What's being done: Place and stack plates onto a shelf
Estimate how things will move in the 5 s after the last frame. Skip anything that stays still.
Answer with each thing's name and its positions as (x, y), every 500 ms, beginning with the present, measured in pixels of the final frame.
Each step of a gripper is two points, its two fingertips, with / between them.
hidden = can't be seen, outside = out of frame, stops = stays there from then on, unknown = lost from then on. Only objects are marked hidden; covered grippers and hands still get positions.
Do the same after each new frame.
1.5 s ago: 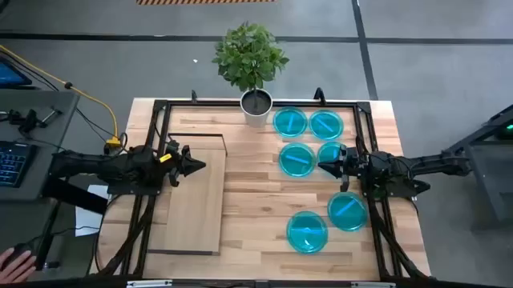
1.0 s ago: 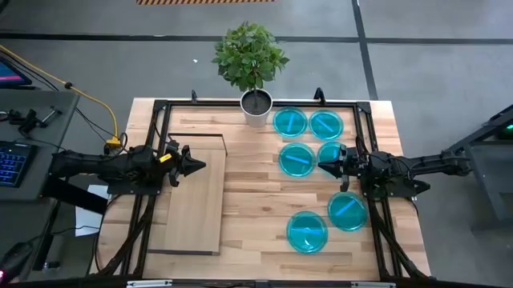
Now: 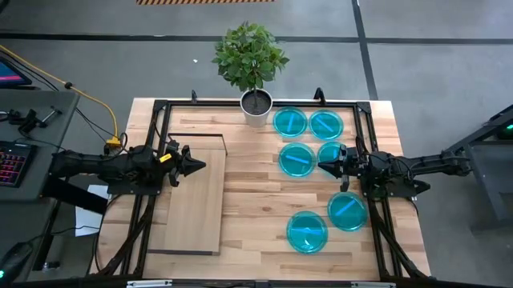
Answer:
robot's right gripper: (318, 165)/(318, 165) (318, 165)/(318, 165) (318, 165)/(318, 165) (318, 164)/(318, 164) (331, 135)/(331, 135) (328, 123)/(334, 123) (343, 149)/(354, 151) (346, 149)/(356, 152) (340, 154)/(350, 155) (344, 156)/(346, 156) (349, 158)/(349, 158)

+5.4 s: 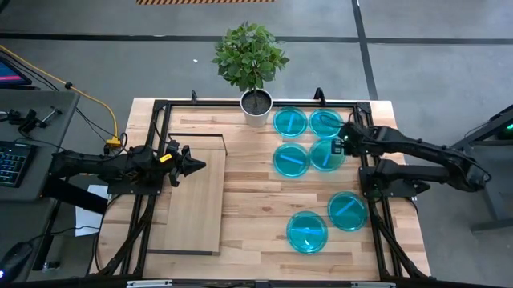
teal plastic plate: (327, 154) (327, 158) (327, 159) (327, 159) (327, 159) (327, 159) (325, 155) (322, 151) (320, 147) (284, 160) (248, 173)
robot's right gripper: (345, 150)/(345, 150) (344, 139)/(344, 139) (338, 158)/(342, 159) (336, 169)/(343, 171) (338, 171)/(345, 174) (337, 166)/(343, 170) (341, 166)/(341, 166) (340, 156)/(340, 156) (338, 145)/(338, 145) (304, 147)/(304, 147) (263, 171)/(263, 171)

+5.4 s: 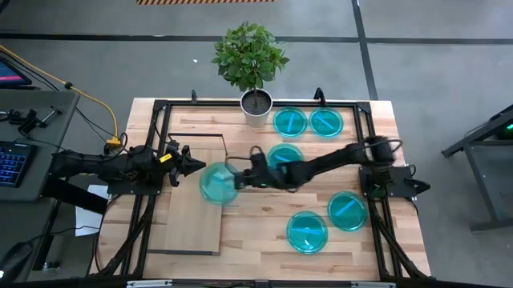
teal plastic plate: (220, 183) (210, 178) (200, 172) stops
robot's left gripper: (206, 166)/(206, 166) (206, 166)/(206, 166) (206, 166)/(206, 166) (206, 166)/(206, 166) (206, 166)/(206, 166) (206, 165)/(206, 165) (206, 164)/(206, 164) (207, 143)/(207, 143) (219, 137)/(219, 140) (220, 140)/(220, 144) (220, 142)/(220, 146)
robot's right gripper: (237, 174)/(237, 174) (218, 162)/(218, 162) (216, 162)/(217, 162) (214, 160)/(219, 159) (251, 166)/(256, 160) (277, 172)/(280, 166) (291, 176)/(296, 173) (300, 167)/(304, 163) (302, 157)/(306, 154) (302, 146)/(307, 146) (304, 157)/(310, 156)

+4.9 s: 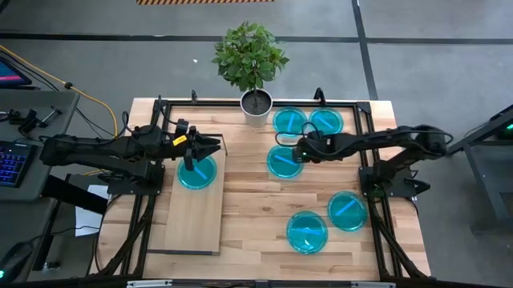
teal plastic plate: (285, 161) (285, 161) (283, 161) (280, 161) (272, 169) (246, 191) (211, 206) (190, 213) (192, 213) stops
robot's left gripper: (220, 142)/(220, 147) (220, 142)/(220, 146) (220, 139)/(220, 143) (220, 139)/(220, 143) (220, 139)/(220, 143) (216, 130)/(216, 135) stops
robot's right gripper: (305, 156)/(310, 155) (298, 154)/(303, 154) (297, 157)/(302, 157) (296, 159)/(297, 159) (290, 156)/(290, 156) (263, 181)/(263, 181) (221, 194)/(221, 194) (207, 200)/(207, 200) (210, 203)/(210, 203) (224, 200)/(229, 195) (285, 197)/(291, 192)

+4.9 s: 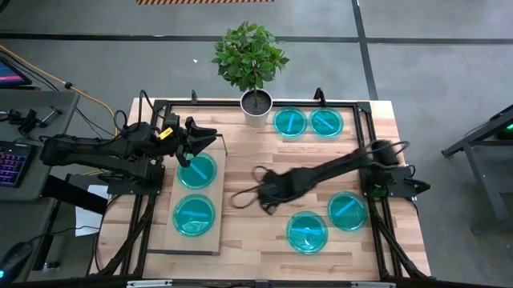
teal plastic plate: (347, 211) (347, 211) (347, 211) (347, 211) (324, 205) (314, 198) (309, 195) (310, 195) (311, 196) (309, 197) (307, 200)
teal plastic plate: (307, 232) (307, 232) (307, 232) (307, 232) (290, 240) stops
robot's right gripper: (274, 195)/(280, 190) (311, 195)/(318, 195) (331, 205)/(339, 204) (341, 212)/(349, 211) (316, 205)/(324, 205) (303, 192)/(310, 192) (326, 196)/(334, 196) (323, 195)/(331, 196) stops

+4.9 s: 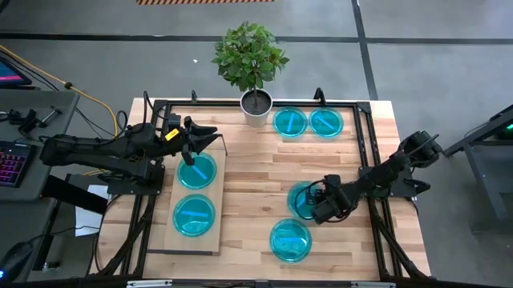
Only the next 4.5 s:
teal plastic plate: (306, 200) (309, 200) (309, 200) (305, 199) (301, 198) (293, 197) stops
robot's right gripper: (319, 195)/(327, 196) (328, 196)/(336, 196) (323, 197)/(330, 197) (320, 197)/(326, 197) (319, 194)/(319, 194) (311, 188)/(311, 188) (314, 196)/(319, 196) (309, 197)/(316, 196) (306, 196)/(312, 196) (306, 195)/(309, 195)

